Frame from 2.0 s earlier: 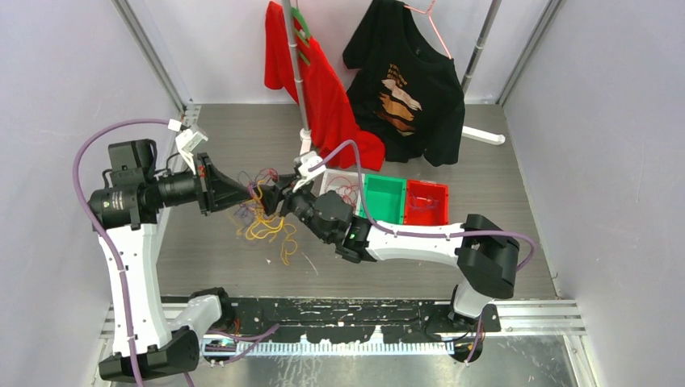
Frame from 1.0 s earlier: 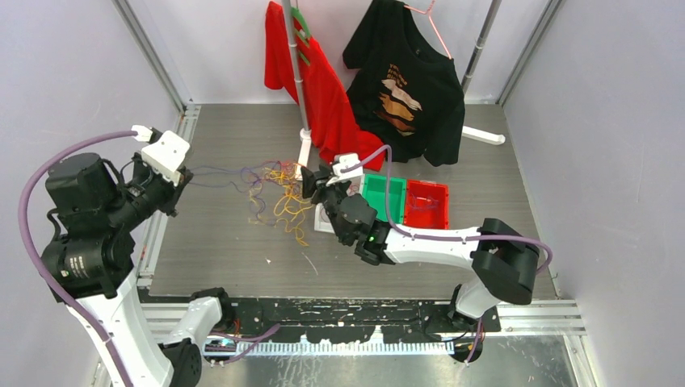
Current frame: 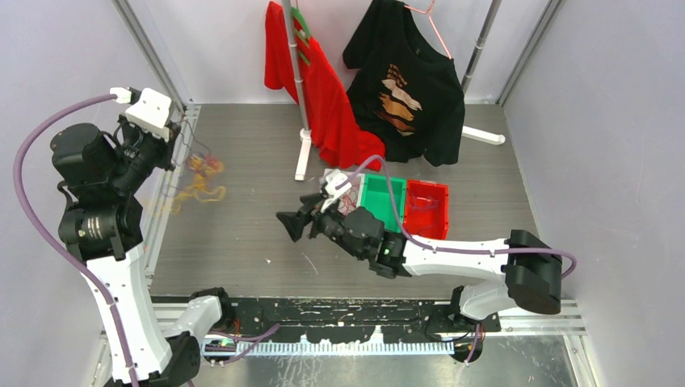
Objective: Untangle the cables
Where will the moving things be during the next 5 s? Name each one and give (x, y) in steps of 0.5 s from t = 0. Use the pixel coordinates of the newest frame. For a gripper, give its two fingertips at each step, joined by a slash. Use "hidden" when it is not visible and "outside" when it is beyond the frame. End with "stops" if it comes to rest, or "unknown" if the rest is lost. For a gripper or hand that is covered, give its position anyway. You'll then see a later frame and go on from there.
long purple cable: (190, 152) (215, 185) (223, 197) (240, 208) (252, 209) (262, 211) (260, 224) (254, 222) (255, 224) (236, 214) (250, 206)
yellow cable tangle: (197, 187) (249, 223) (240, 222) (268, 233) (273, 225) (279, 218) (281, 230) (278, 225) (279, 229) (267, 228) (282, 233)
short purple cable: (201, 168) (236, 209) (236, 209) (266, 225) (270, 218) (274, 213) (271, 222) (263, 219) (264, 222) (251, 218) (277, 223)
robot's left gripper: (179, 123)/(179, 124) (200, 151)/(201, 152) (213, 168)/(214, 168) (208, 177)/(209, 177) (213, 173)/(232, 189) (239, 189)/(256, 205) (247, 184)/(259, 199) (252, 191)/(253, 193) (244, 189)/(253, 198) (241, 180)/(242, 180) (222, 156)/(223, 156)
robot's right gripper: (277, 213)/(299, 198) (226, 190)/(250, 161) (235, 181)/(236, 180) (259, 183)/(259, 183) (256, 174)/(256, 174) (244, 161)/(244, 161) (237, 164)/(237, 164) (231, 172)/(231, 172) (232, 176)/(232, 176) (237, 182)/(237, 182) (264, 173)/(264, 173)

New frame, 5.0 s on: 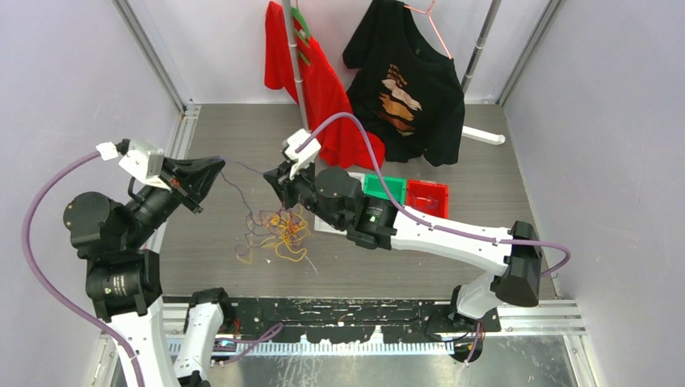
long purple cable: (250, 205) (215, 189) (180, 172) (154, 147) (151, 130) (215, 177) (220, 184) (223, 191) (227, 195) (224, 200) (233, 199)
yellow cable tangle: (283, 233) (283, 231) (284, 229) (289, 240) (294, 256) (293, 246) stops
short purple cable: (278, 223) (279, 223) (280, 223) (280, 238) (281, 259) stops
robot's left gripper: (221, 155)/(222, 155) (204, 134)/(205, 134) (154, 94)/(156, 94) (90, 43)/(92, 43) (124, 36)/(126, 37) (196, 106)/(197, 107) (207, 116)/(208, 116) (216, 124)/(217, 125) (223, 131)/(223, 132) (225, 132)/(226, 133) (229, 138)/(229, 139)
robot's right gripper: (265, 174)/(265, 173) (267, 174)/(267, 174) (272, 191)/(274, 190) (268, 220)/(277, 212) (266, 228)/(284, 209) (267, 197)/(287, 157) (242, 225)/(251, 184) (231, 205)/(238, 183) (233, 197)/(234, 194) (221, 204)/(226, 186) (220, 183)/(229, 167)

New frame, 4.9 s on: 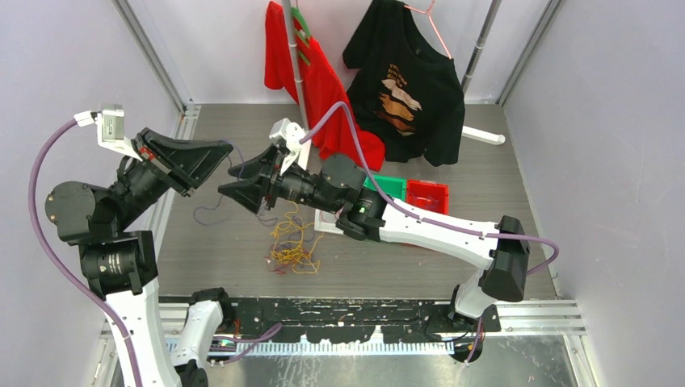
long purple cable: (231, 200) (242, 190) (344, 150) (403, 139) (419, 135) (425, 125) (426, 127) (421, 145) (421, 157) (421, 171) (423, 191)
robot's left gripper: (229, 138)/(229, 138) (232, 145)/(233, 146) (227, 165)/(253, 177) (230, 180)/(255, 193) stops
robot's right gripper: (219, 187)/(227, 171) (231, 171)/(231, 171) (344, 131)/(344, 131) (410, 148)/(410, 148) (429, 137)/(429, 137) (432, 123)/(432, 123) (433, 123)/(433, 123) (427, 127)/(427, 127) (421, 115)/(421, 115) (427, 157)/(427, 157) (438, 182)/(438, 182)

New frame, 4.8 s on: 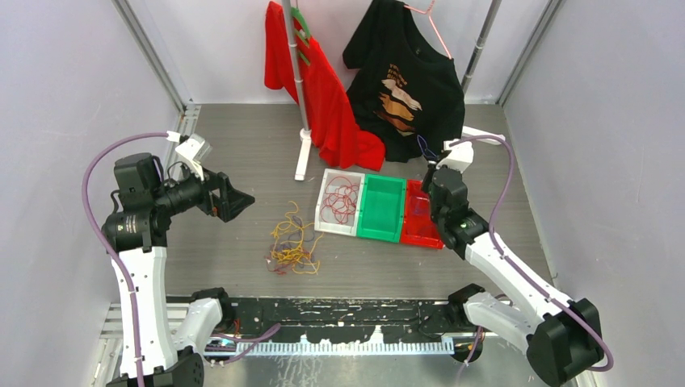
long purple cable: (423, 184) (423, 198) (424, 212) stops
robot's right gripper: (434, 166)/(434, 166) (436, 190)/(436, 190) (422, 204)/(437, 207) (410, 193)/(441, 200) (428, 183)/(451, 188) (436, 181)/(436, 181) (428, 164)/(448, 167) (430, 171)/(433, 172) (432, 168)/(432, 168) (425, 197)/(425, 197) (420, 200)/(423, 201)

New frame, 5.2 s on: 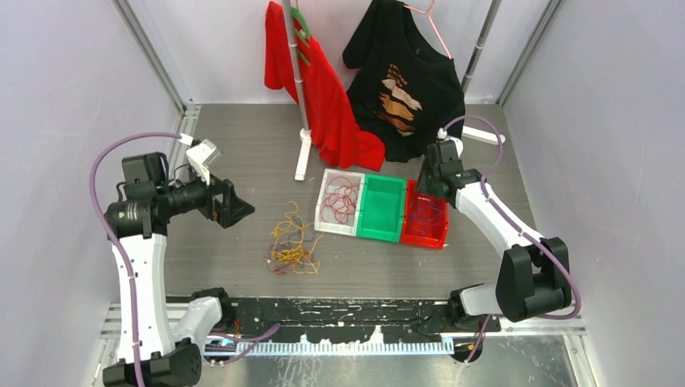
yellow cable tangle: (293, 246) (293, 246) (293, 246) (293, 246) (293, 246) (293, 246) (293, 246) (290, 248) (280, 245) stops
short purple cable: (283, 257) (283, 257) (283, 257) (283, 257) (283, 257) (283, 257) (283, 257) (279, 257) (269, 253) stops
robot's left gripper: (232, 187)/(254, 205) (236, 208)/(255, 224) (261, 225)/(271, 235) (277, 235)/(277, 236) (256, 218)/(257, 218) (247, 220)/(254, 230) (238, 216)/(247, 229) (251, 233)/(257, 246) (245, 220)/(254, 230) (256, 227)/(263, 233) (260, 219)/(261, 220)
robot's right gripper: (419, 187)/(429, 190) (412, 167)/(442, 175) (382, 160)/(406, 165) (353, 189)/(372, 189) (302, 232)/(321, 221) (282, 245)/(293, 235) (270, 226)/(287, 214) (301, 257)/(313, 249) (277, 243)/(292, 233) (293, 217)/(308, 212) (295, 222)/(308, 217)

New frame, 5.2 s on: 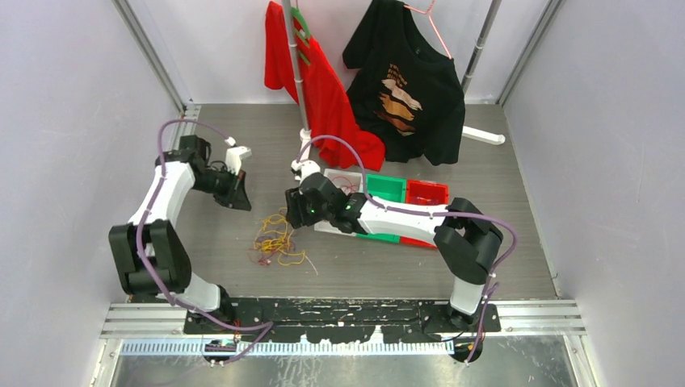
yellow cable tangle: (278, 241) (278, 241) (278, 241) (278, 240) (275, 234) (276, 232) (276, 229) (276, 226) (279, 226) (280, 229) (280, 233)
short purple cable: (269, 249) (269, 249) (269, 249) (269, 249) (264, 232) (260, 210) (257, 198) stops
robot's left gripper: (251, 207)/(251, 208) (239, 214)/(245, 217) (236, 215)/(244, 219) (237, 214)/(247, 220) (240, 200)/(249, 207) (251, 204)/(253, 209) (252, 206)/(257, 215) (253, 206)/(258, 212) (255, 205)/(259, 214) (259, 200)/(261, 203) (259, 191)/(261, 193)
robot's right gripper: (287, 219)/(301, 212) (267, 207)/(282, 201) (279, 218)/(287, 213) (281, 216)/(281, 216) (254, 185)/(254, 185) (252, 176)/(252, 176) (247, 173)/(247, 173) (247, 157)/(247, 157) stops

